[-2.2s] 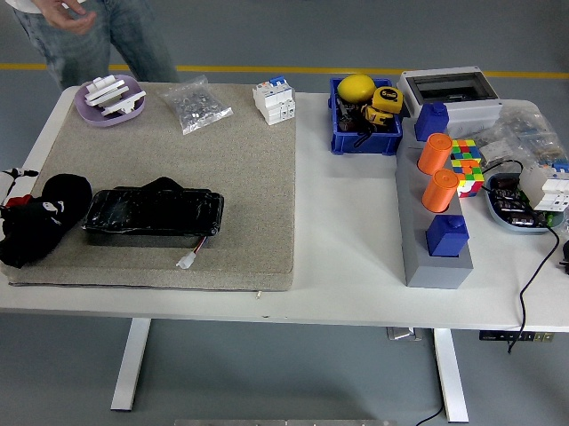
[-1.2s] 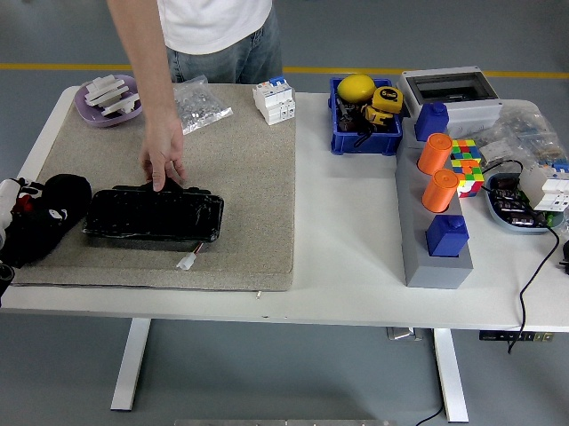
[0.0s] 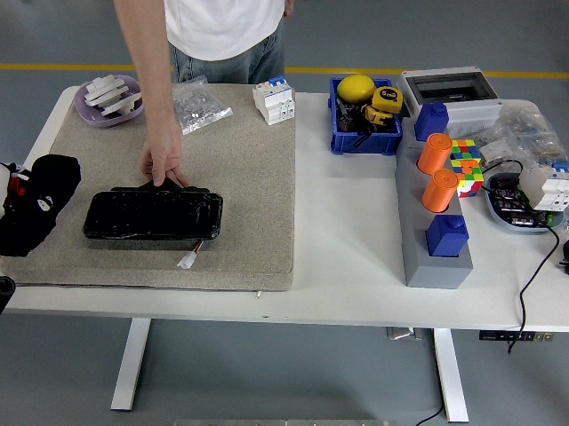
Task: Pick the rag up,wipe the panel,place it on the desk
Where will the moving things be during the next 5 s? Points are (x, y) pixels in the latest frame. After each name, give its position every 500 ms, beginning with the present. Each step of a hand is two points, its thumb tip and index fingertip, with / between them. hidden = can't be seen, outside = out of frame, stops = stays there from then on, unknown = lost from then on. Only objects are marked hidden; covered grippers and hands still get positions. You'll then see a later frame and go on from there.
black and red rag: (36, 206) (69, 207) (91, 217) (136, 219) (175, 222) (196, 226) (171, 218) (126, 216) (84, 215) (70, 215) (103, 212)
robot hand: (52, 209)/(32, 178) (84, 212)/(65, 177) (107, 221)/(89, 187) (150, 224)/(135, 188) (189, 229)/(179, 191) (211, 234)/(204, 195) (186, 225)/(174, 187) (143, 222)/(125, 185) (102, 221)/(79, 187) (88, 222)/(65, 188) (120, 218)/(100, 183)
human hand on the right: (287, 9)/(286, 16) (287, 9)/(286, 16) (287, 10)/(286, 19) (287, 10)/(286, 18) (287, 6)/(286, 13) outside (289, 18)/(287, 25) (286, 24)/(283, 32) (284, 29)/(279, 39) stops

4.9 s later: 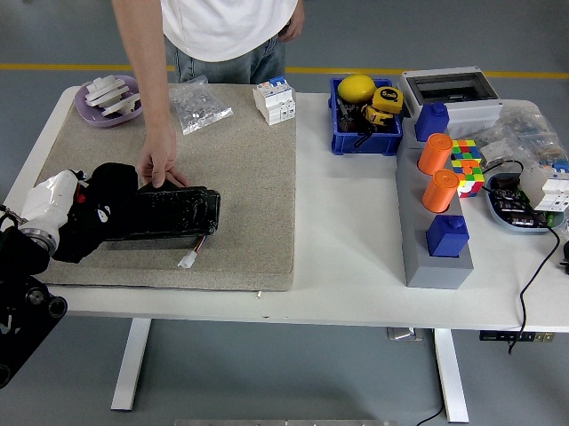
black and red rag: (94, 211) (140, 215) (180, 222) (199, 231) (169, 222) (126, 216) (91, 214) (78, 212) (100, 212) (147, 217) (184, 224)
robot hand: (111, 217)/(91, 183) (155, 220)/(139, 184) (195, 230)/(186, 191) (214, 241)/(208, 200) (185, 231)/(173, 191) (144, 225)/(125, 188) (108, 222)/(86, 188) (94, 219)/(72, 185) (116, 218)/(96, 184) (162, 226)/(146, 188) (198, 234)/(187, 193)

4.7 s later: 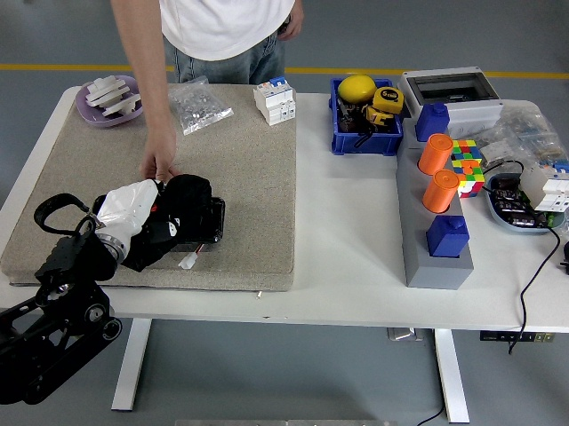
black and red rag: (166, 220) (196, 227) (166, 220) (135, 213) (102, 211) (69, 211) (48, 210) (45, 213) (43, 220) stops
robot hand: (180, 231)/(166, 191) (210, 237)/(201, 195) (181, 230)/(168, 190) (150, 224)/(132, 186) (118, 220)/(97, 185) (86, 218)/(63, 184) (64, 216)/(42, 182) (61, 217)/(41, 183) (59, 223)/(43, 186) (59, 227)/(45, 185) (51, 210)/(33, 165)
human hand on the left: (163, 187)/(188, 188) (162, 188)/(185, 187) (160, 188)/(185, 188) (157, 189)/(185, 189) (157, 188)/(185, 188) (158, 187)/(187, 187) (157, 112)/(172, 116) (155, 3)/(148, 10) outside outside outside
human hand on the right: (283, 30)/(278, 39) (282, 29)/(277, 38) (281, 30)/(277, 39) (281, 31)/(276, 40) (281, 31)/(277, 40) (276, 31)/(275, 39) (236, 35)/(239, 42) (185, 40)/(190, 50) outside outside outside

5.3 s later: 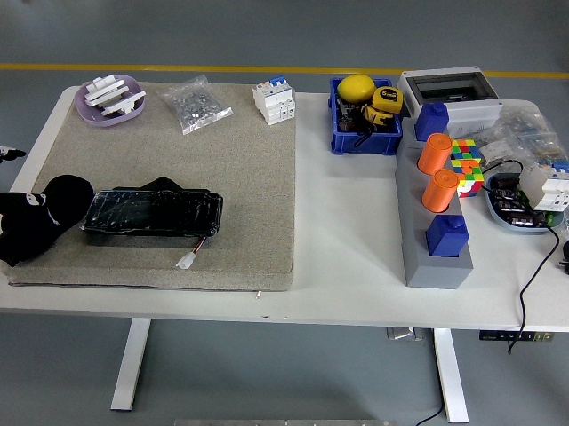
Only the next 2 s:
robot hand: (47, 200)/(26, 154) (44, 133)/(4, 96) (32, 115)/(10, 88) (15, 143)/(22, 110) (7, 173)/(28, 127)

